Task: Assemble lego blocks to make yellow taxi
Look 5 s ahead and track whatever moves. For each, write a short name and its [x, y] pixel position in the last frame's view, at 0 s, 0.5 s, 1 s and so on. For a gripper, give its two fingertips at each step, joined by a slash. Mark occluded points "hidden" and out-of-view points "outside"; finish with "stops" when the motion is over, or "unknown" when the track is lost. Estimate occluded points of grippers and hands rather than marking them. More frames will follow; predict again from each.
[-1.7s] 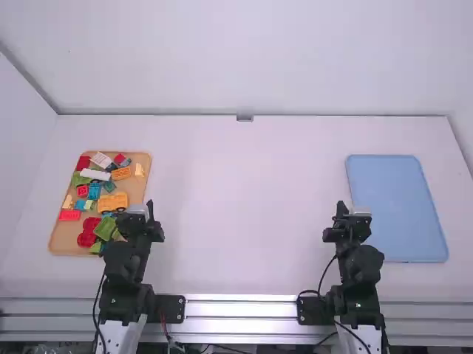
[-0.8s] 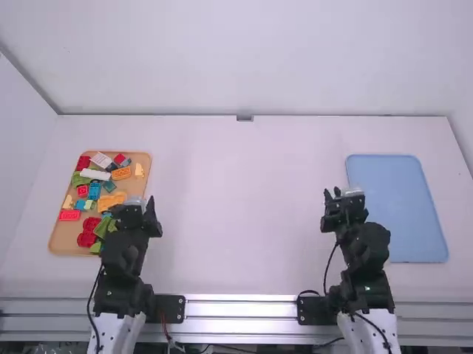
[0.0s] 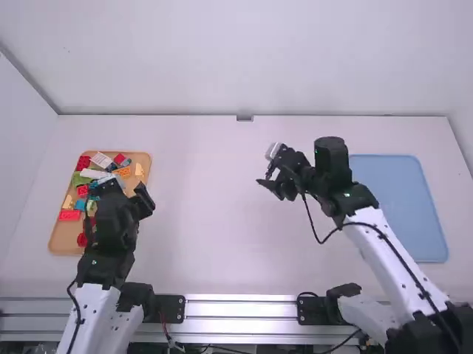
yellow wheeled car base: hidden hidden [112, 202] [112, 202] [112, 202] [112, 202] [111, 204] [113, 199] [137, 194] [195, 191] [234, 202]
teal square brick: hidden hidden hidden [109, 186] hidden hidden hidden hidden hidden hidden [117, 181]
robot's left gripper: [120, 195]/[142, 185] [92, 198]/[117, 175] [90, 203]/[112, 177] [113, 207]/[124, 181] [114, 212]/[117, 187] [118, 215]/[120, 193] [121, 214]/[121, 201] [118, 211]/[122, 196] [113, 193]/[123, 178] [177, 177]/[193, 180] [227, 206]/[232, 220]
robot's right gripper: [256, 180]/[267, 158] [229, 179]/[231, 147] [222, 182]/[220, 148] [221, 180]/[219, 146] [221, 178]/[220, 144] [222, 177]/[221, 144] [222, 178]/[221, 144] [223, 178]/[223, 144] [230, 168]/[235, 137] [236, 174]/[241, 144] [259, 170]/[267, 138]

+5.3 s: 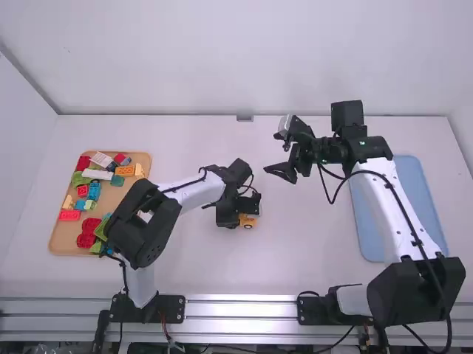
robot's left gripper: [232, 211]/[232, 227] [229, 205]/[229, 231] [221, 185]/[226, 213] [132, 155]/[163, 159] [75, 212]/[92, 183] [51, 229]/[64, 197] [29, 202]/[53, 176] [52, 185]/[71, 186] [52, 197]/[67, 198] [63, 202]/[73, 203] [64, 203]/[73, 203]
robot's right gripper: [265, 168]/[274, 137] [265, 168]/[274, 137] [262, 166]/[271, 133] [230, 162]/[236, 129] [214, 162]/[220, 129] [213, 162]/[219, 128] [221, 156]/[228, 123] stops

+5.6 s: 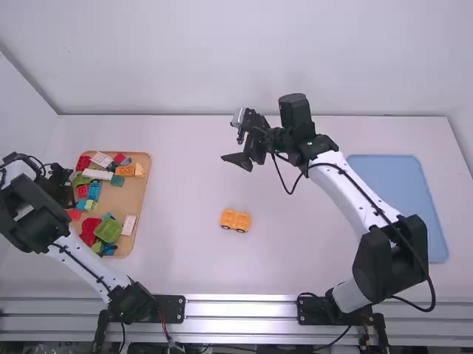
small yellow sloped block: hidden hidden hidden hidden hidden [228, 156] [242, 152] [244, 150] [250, 153] [255, 161] [268, 186]
robot's left gripper: [66, 206]/[74, 206] [68, 208]/[74, 208] [55, 185]/[61, 185] [128, 131]/[134, 135] [195, 159]/[200, 163] [229, 163]/[233, 167] [243, 155]/[248, 158] [242, 153]/[247, 156] [233, 151]/[252, 171] [243, 154]/[248, 181] [188, 144]/[213, 147]
robot's right gripper: [223, 157]/[231, 125] [223, 156]/[231, 124] [228, 151]/[238, 119] [234, 147]/[244, 118] [251, 149]/[261, 126] [239, 161]/[248, 138] [238, 153]/[245, 141] [236, 150]/[240, 144] [250, 151]/[252, 144] [250, 157]/[251, 149] [264, 176]/[270, 171]

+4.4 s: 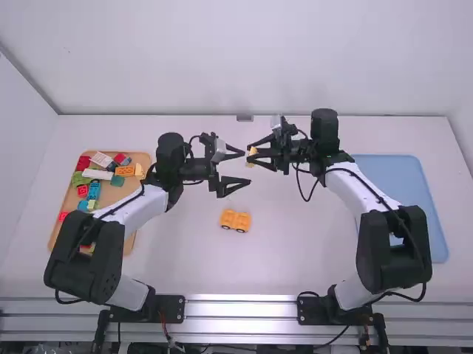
small yellow sloped block: [252, 156] [266, 181] [276, 203] [276, 215] [276, 223] [272, 220] stops
robot's left gripper: [244, 153]/[249, 181] [198, 149]/[220, 155] [164, 121]/[194, 119] [167, 130]/[198, 131] [166, 137]/[197, 143] [167, 138]/[198, 144] stops
robot's right gripper: [248, 157]/[248, 149] [263, 172]/[269, 167] [265, 198]/[274, 195] [267, 219]/[276, 221] [272, 216]/[280, 218] [271, 212]/[276, 219] [271, 209]/[274, 217] [272, 216]/[274, 224] [273, 217]/[275, 225] [270, 207]/[276, 234] [282, 193]/[289, 222]

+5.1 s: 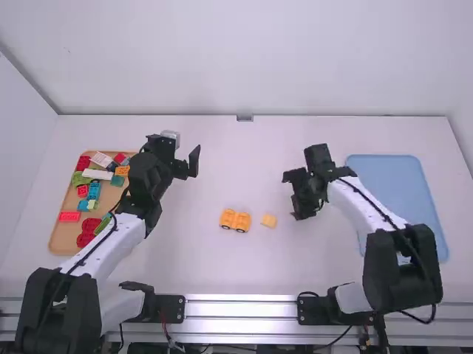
small yellow sloped block: [269, 221] [269, 221] [269, 221] [269, 221] [269, 221] [269, 221] [269, 221] [269, 219] [269, 214] [267, 214] [260, 212]
robot's left gripper: [168, 140]/[198, 147] [167, 142]/[198, 149] [186, 159]/[209, 179] [212, 180]/[217, 210] [225, 198]/[225, 227] [229, 195]/[229, 222] [229, 191]/[230, 219] [230, 192]/[230, 220] [230, 194]/[230, 221] [238, 205]/[235, 233] [235, 212]/[233, 230]
robot's right gripper: [282, 183]/[291, 212] [296, 154]/[329, 155] [274, 187]/[288, 159] [278, 201]/[282, 169] [271, 209]/[277, 182] [270, 221]/[275, 195] [265, 232]/[270, 207] [266, 229]/[272, 211] [266, 218]/[268, 211] [264, 216]/[266, 208] [255, 220]/[256, 211]

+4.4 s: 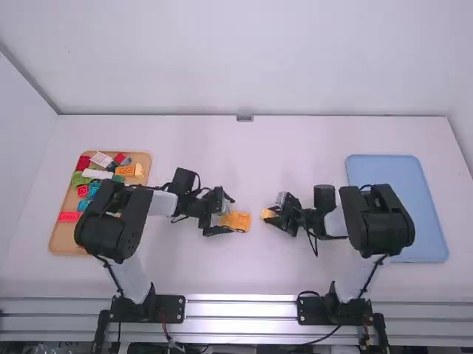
small yellow sloped block: [268, 214] [262, 213] [255, 211] [250, 210] [249, 210] stops
robot's right gripper: [264, 218]/[267, 211] [257, 221]/[257, 212] [250, 214]/[251, 205] [247, 212]/[247, 204] [246, 213]/[246, 205] [246, 215]/[245, 207] [242, 214]/[242, 206] [246, 217]/[245, 209] [245, 216]/[245, 208] [246, 216]/[245, 207] [248, 217]/[248, 204]

